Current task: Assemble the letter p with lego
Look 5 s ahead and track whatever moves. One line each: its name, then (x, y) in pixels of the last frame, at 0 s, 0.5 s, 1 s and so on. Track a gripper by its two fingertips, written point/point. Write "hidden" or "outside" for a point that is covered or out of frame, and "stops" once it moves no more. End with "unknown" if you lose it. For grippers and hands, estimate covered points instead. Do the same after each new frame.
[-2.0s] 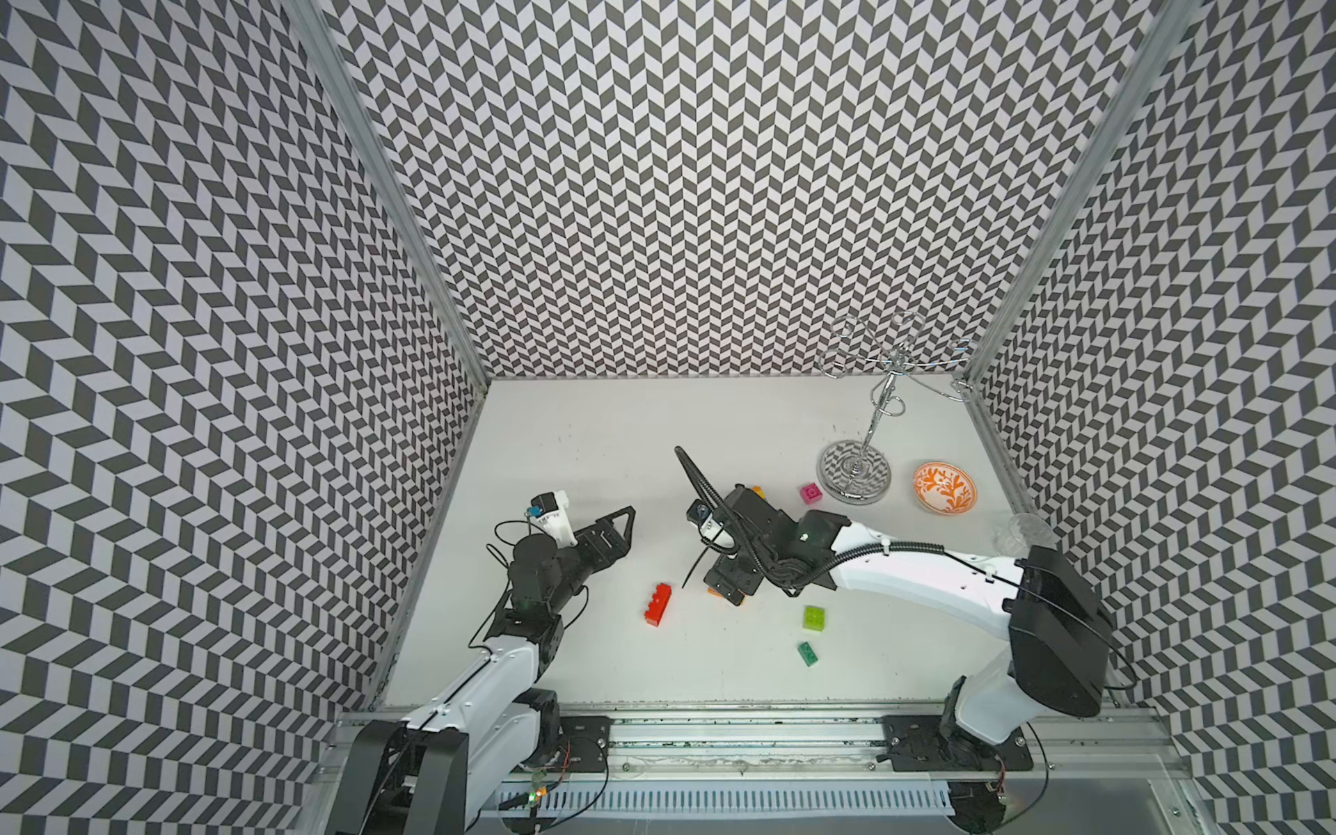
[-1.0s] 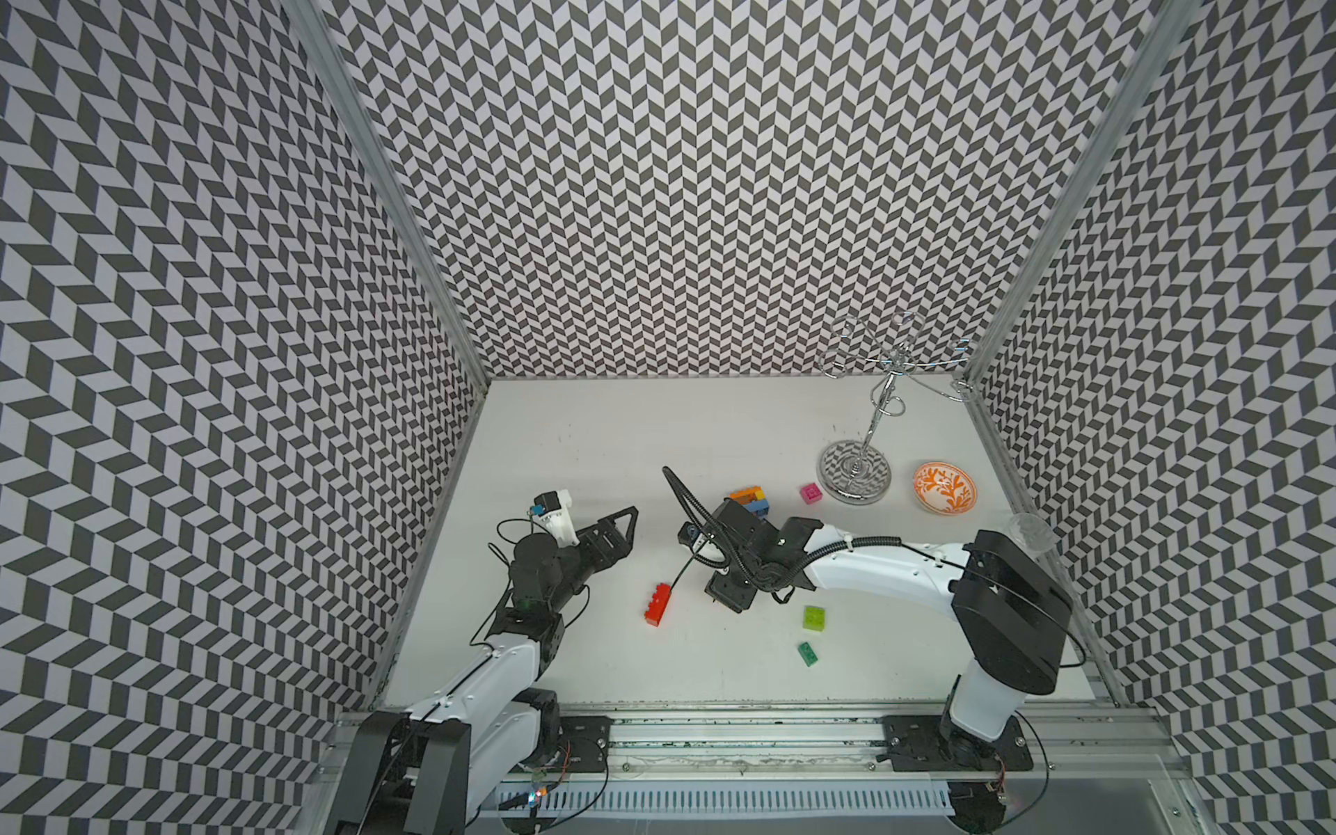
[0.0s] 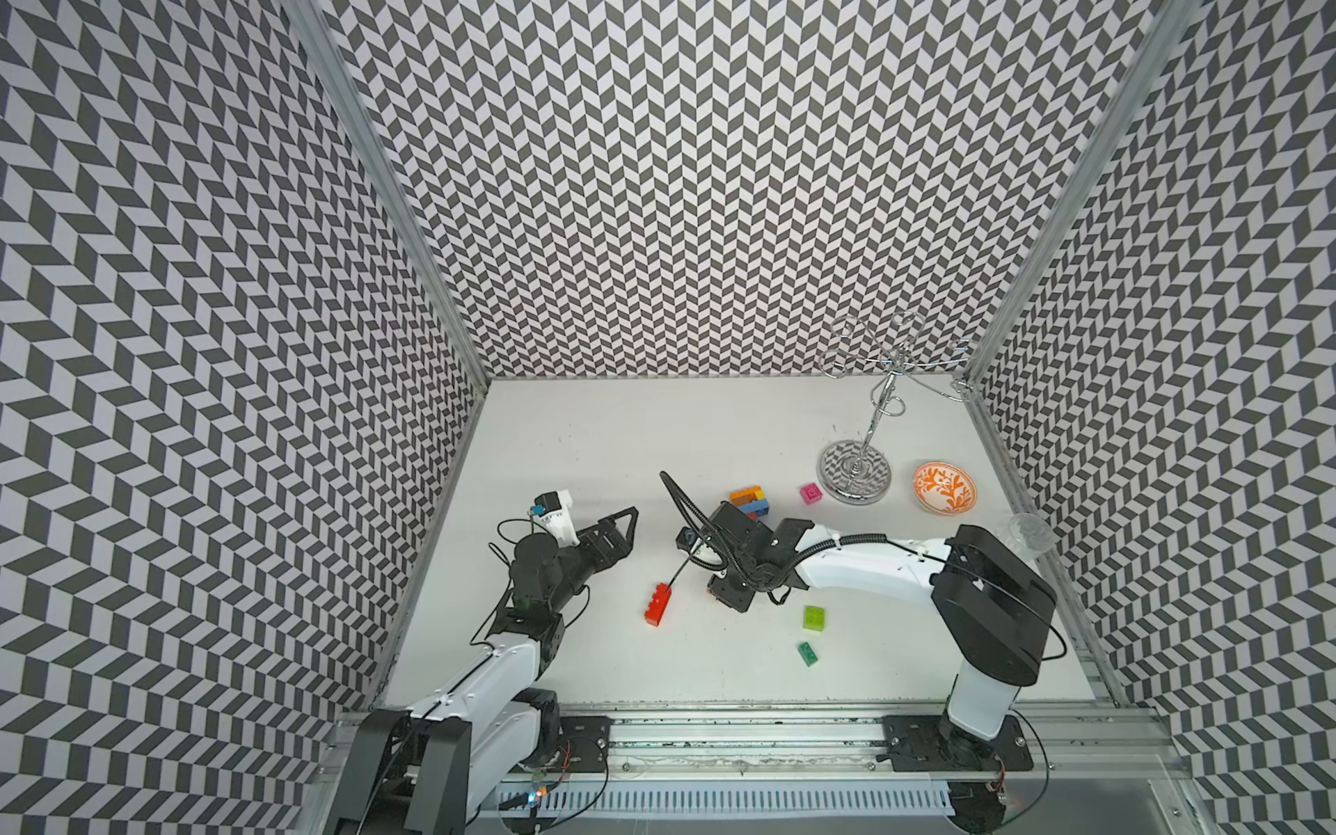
left gripper: (637, 507)/(630, 545) (637, 507)/(630, 545) (637, 507)/(630, 545) (647, 509)/(639, 549) (672, 514)/(661, 558) (696, 521)/(681, 565) (703, 521)/(688, 567) (701, 520)/(687, 566) (701, 520)/(687, 566) (705, 523)/(693, 562) (715, 531)/(707, 554)
right gripper: (710, 584)/(729, 597) (707, 584)/(726, 597) (700, 580)/(719, 594) (708, 569)/(726, 587) (751, 556)/(767, 584) (787, 557)/(802, 590) (794, 603)/(810, 634) (794, 637)/(809, 665) (799, 648)/(812, 670) (793, 633)/(802, 650) (776, 591)/(777, 605)

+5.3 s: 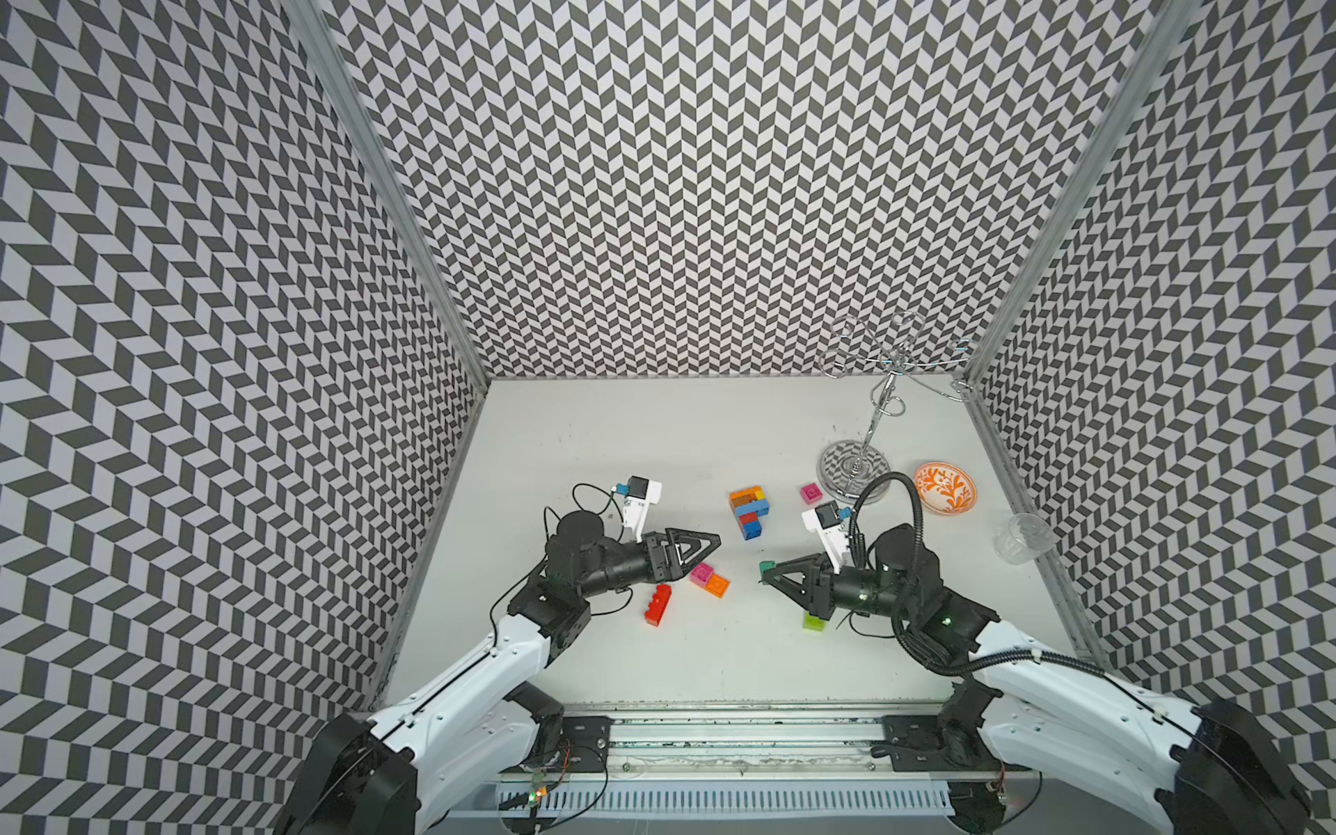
dark green brick: (766, 568) (760, 582) (755, 591) (754, 591) (754, 591) (754, 591) (752, 591) (750, 589) (748, 587) stops
left gripper: (720, 536)/(716, 549) (731, 557)/(729, 569) (740, 572)/(739, 582) stops

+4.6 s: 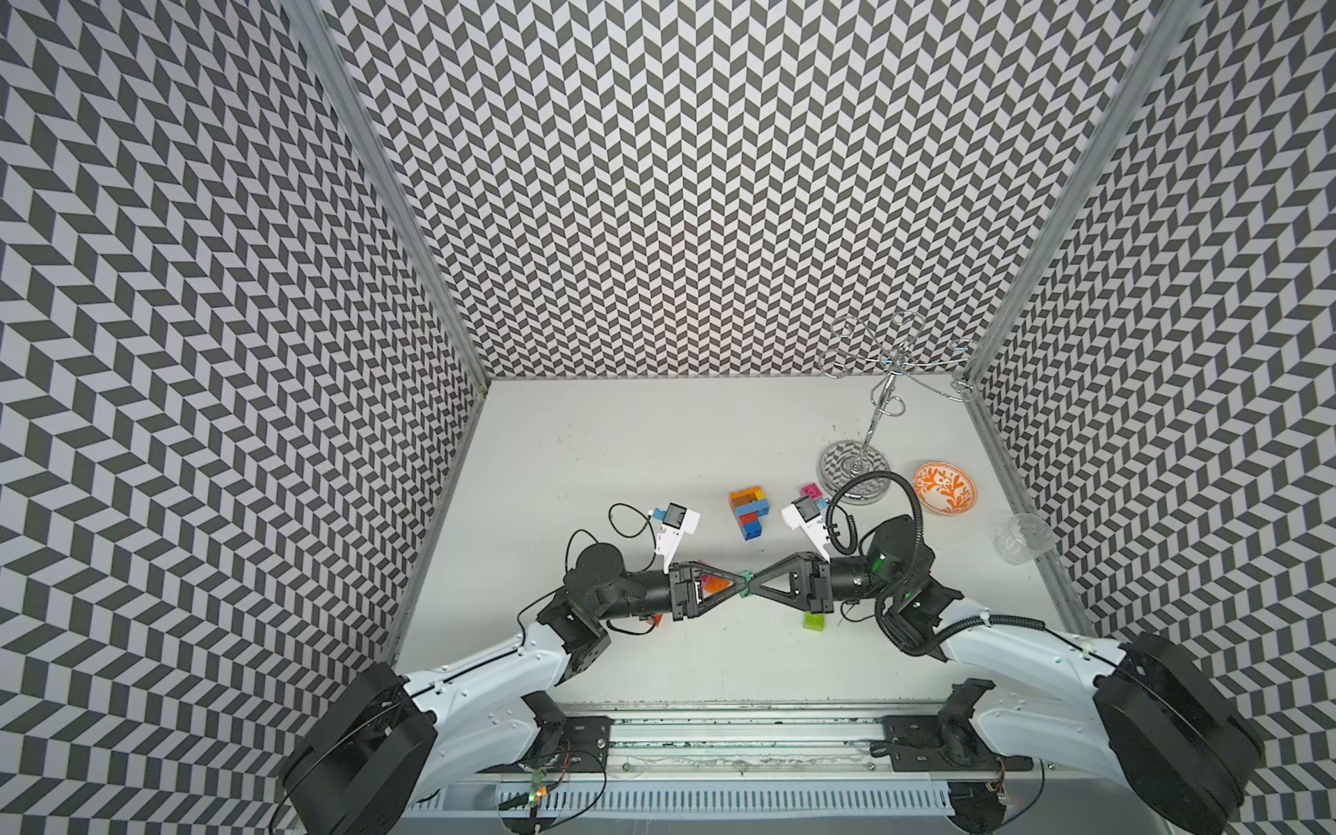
left gripper: (745, 578)/(743, 587) (747, 572)/(745, 580) (729, 543)/(724, 557) (737, 574)/(729, 589) (735, 584)/(724, 597) stops
right gripper: (747, 578)/(747, 591) (747, 572)/(747, 587) (779, 547)/(810, 580) (799, 536)/(825, 576) (804, 541)/(827, 582) stops

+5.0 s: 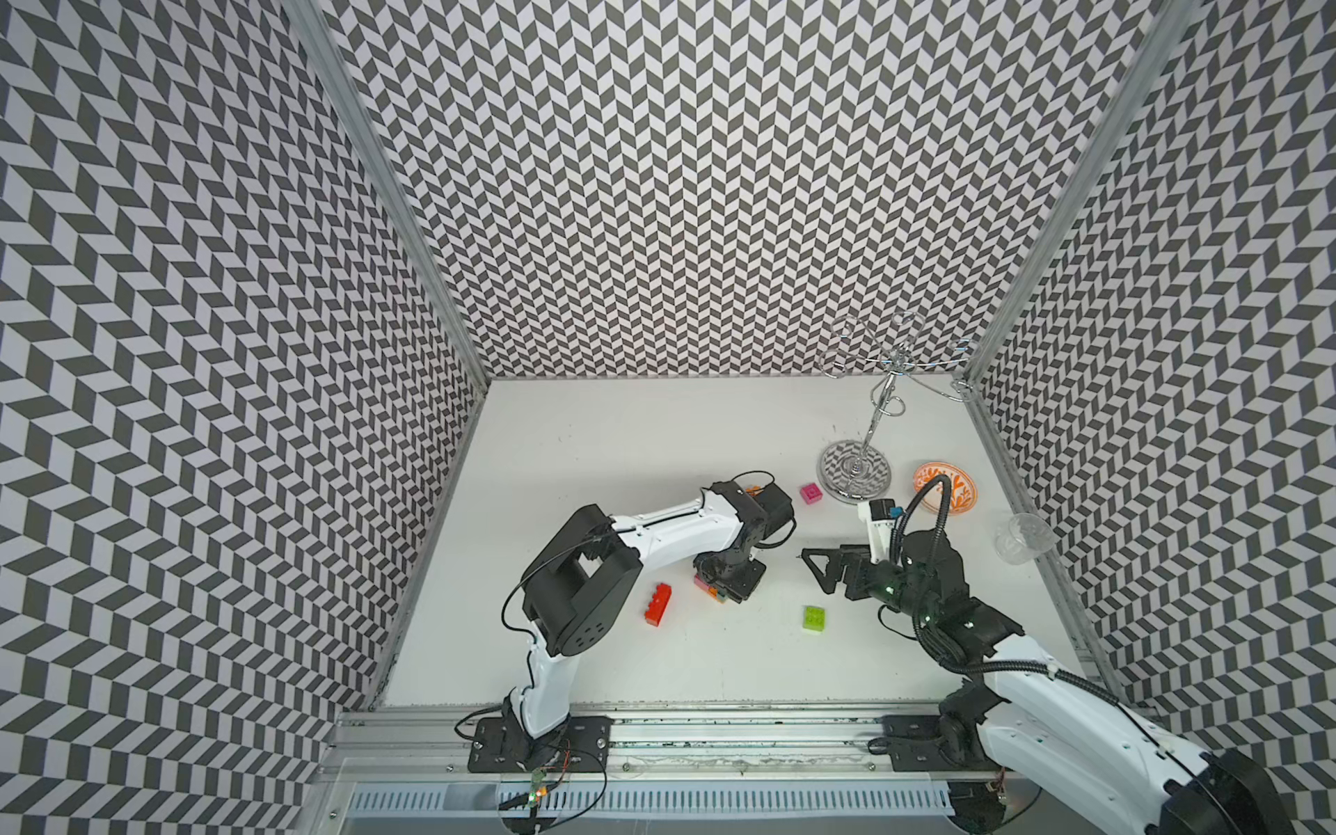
long red brick: (658, 603) (658, 603) (658, 603) (662, 599) (672, 580) (697, 562) (695, 551) (695, 551) (698, 552) (712, 573) (710, 581)
left gripper: (739, 584)/(724, 601) (739, 580)/(722, 597) (674, 603)/(645, 597) (677, 599)/(651, 595) (683, 580)/(662, 580) (697, 541)/(689, 564) (699, 532)/(689, 559) (696, 534)/(687, 559) (689, 525)/(681, 551) (649, 482)/(645, 520) (625, 503)/(622, 542)
right gripper: (802, 551)/(825, 591) (793, 559)/(822, 599) (772, 593)/(810, 628) (769, 596)/(808, 632) (756, 601)/(799, 637) (724, 584)/(764, 622) (699, 562)/(716, 603) (699, 550)/(707, 583) (704, 550)/(703, 568) (722, 567)/(710, 586) (721, 576)/(710, 595)

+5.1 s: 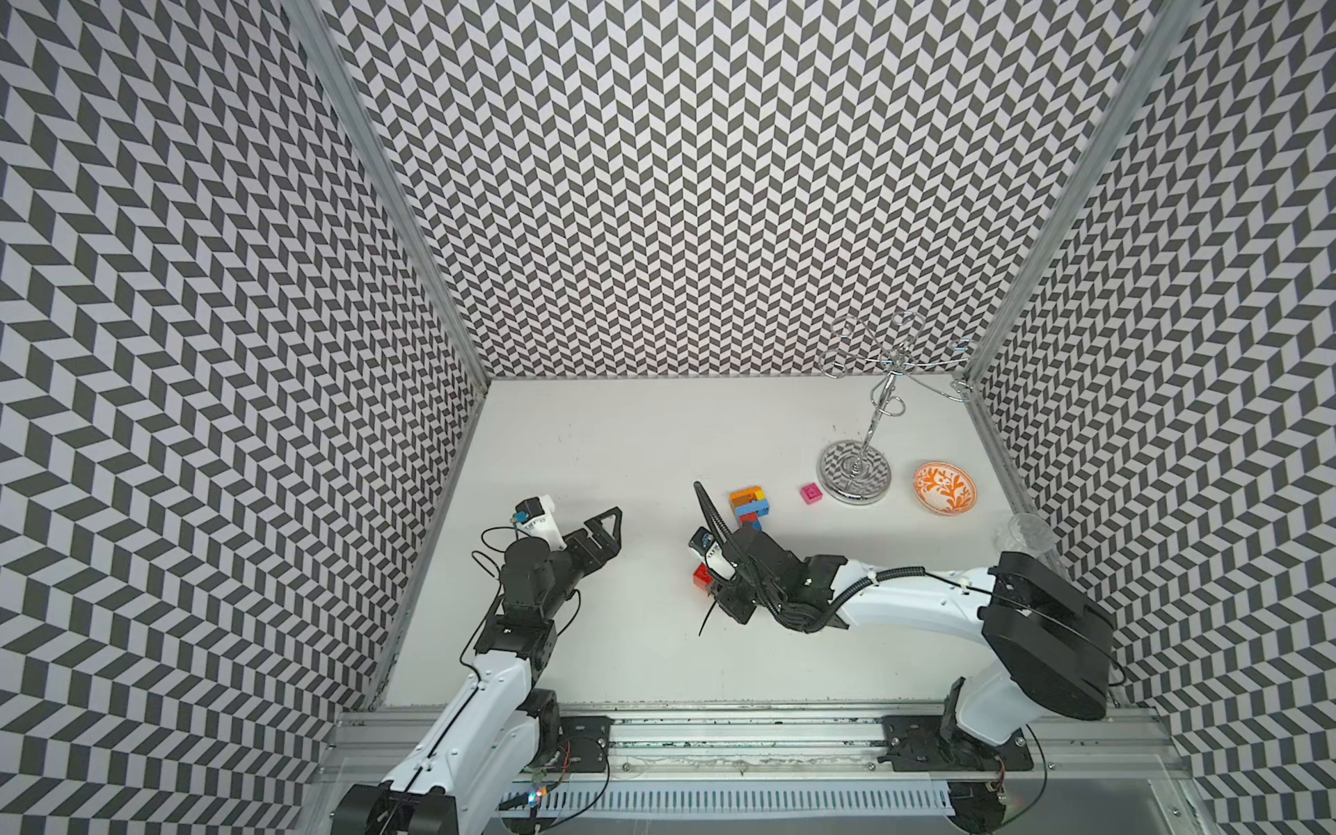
left gripper: (620, 507)/(618, 547) (623, 506)/(619, 545) (624, 505)/(620, 545) (624, 505)/(620, 545) (624, 505)/(620, 545) (626, 507)/(622, 545) (626, 507)/(622, 547) (628, 509)/(624, 547) (641, 516)/(635, 553) (654, 516)/(647, 555) (668, 516)/(659, 556)
right gripper: (720, 578)/(710, 597) (720, 577)/(710, 596) (720, 576)/(710, 595) (712, 574)/(702, 592) (705, 572)/(694, 591) (706, 570)/(696, 590) (720, 564)/(710, 587) (716, 572)/(706, 593) (710, 557)/(710, 584) (742, 528)/(744, 554) (774, 500)/(779, 523)

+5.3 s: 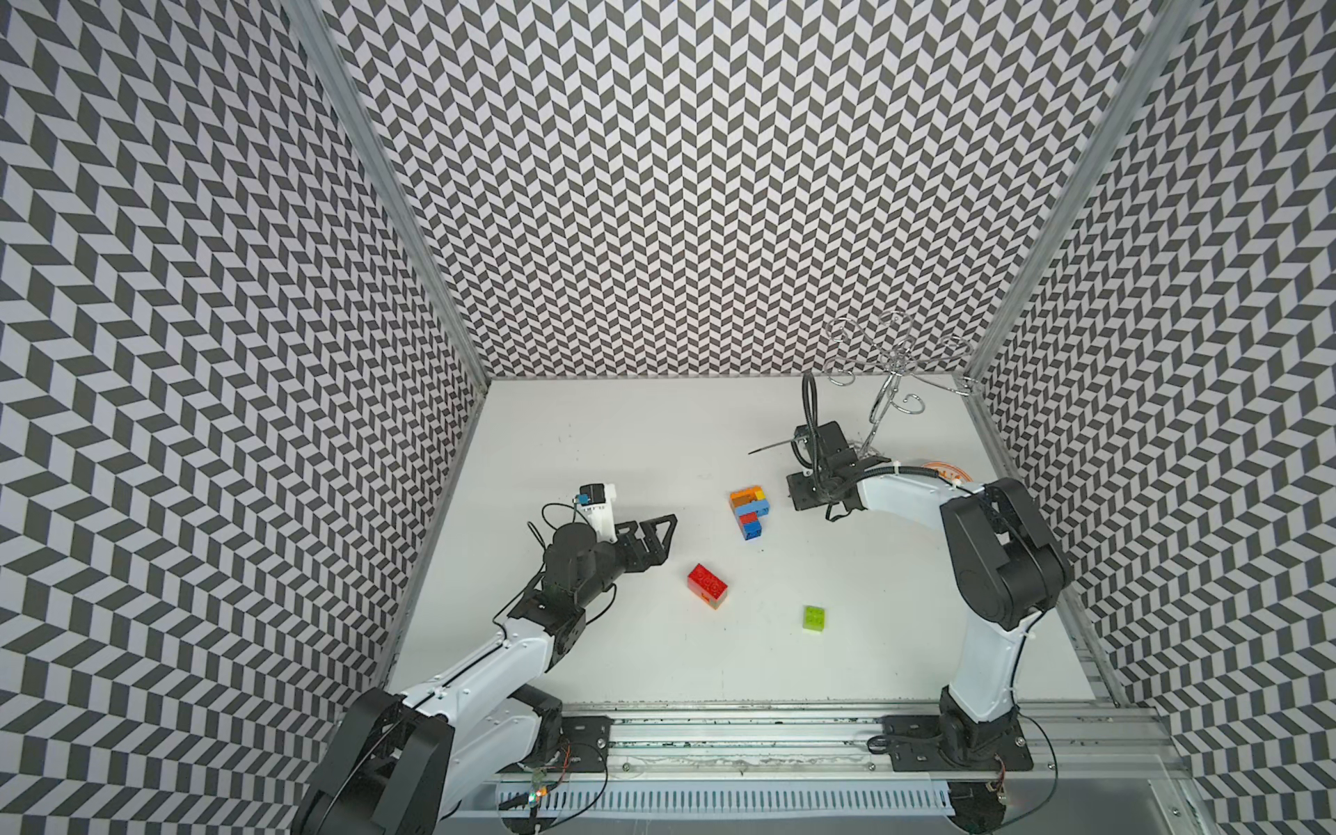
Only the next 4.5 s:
left gripper: (676, 516)/(666, 557) (675, 516)/(666, 557) (668, 514)/(659, 557) (646, 516)/(639, 555) (635, 516)/(628, 553) stops
right gripper: (793, 482)/(799, 505) (798, 490)/(802, 512) (781, 513)/(786, 533) (737, 548)/(736, 568) (711, 571)/(703, 589) (706, 575)/(698, 592) (702, 574)/(694, 591) (696, 574)/(687, 591) (688, 573)/(679, 591) (680, 572)/(672, 591)

